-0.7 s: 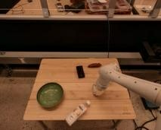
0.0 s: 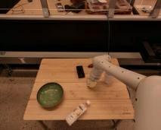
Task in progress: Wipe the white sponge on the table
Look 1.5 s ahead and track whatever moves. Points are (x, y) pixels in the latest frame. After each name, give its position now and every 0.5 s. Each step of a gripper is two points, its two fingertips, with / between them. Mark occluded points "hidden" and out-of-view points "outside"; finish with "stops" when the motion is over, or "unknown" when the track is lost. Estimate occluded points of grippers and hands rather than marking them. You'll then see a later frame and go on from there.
white sponge: (92, 84) (84, 87) (80, 95) (92, 97)
robot's right gripper: (90, 84)/(89, 83) (80, 86)/(80, 85) (79, 95)/(78, 94) (89, 97)/(89, 96)

